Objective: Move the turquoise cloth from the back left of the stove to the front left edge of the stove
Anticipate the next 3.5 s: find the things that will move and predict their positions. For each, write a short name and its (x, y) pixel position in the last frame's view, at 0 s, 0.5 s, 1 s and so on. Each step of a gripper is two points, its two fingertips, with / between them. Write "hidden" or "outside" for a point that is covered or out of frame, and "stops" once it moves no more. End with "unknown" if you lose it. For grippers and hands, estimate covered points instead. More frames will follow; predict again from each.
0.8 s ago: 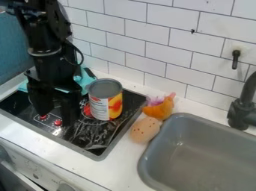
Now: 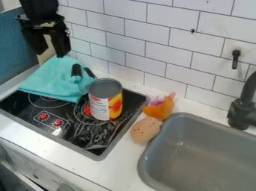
turquoise cloth: (58, 81) (58, 81) (58, 81) (54, 85) (49, 89) (21, 108) (17, 112) (18, 112)
black robot gripper: (40, 53)/(62, 56) (48, 57)/(69, 58) (51, 67)/(72, 68) (44, 77)/(63, 80) (37, 88)/(55, 91) (6, 114)/(17, 119) (0, 95)/(10, 99) (0, 76)/(20, 80)

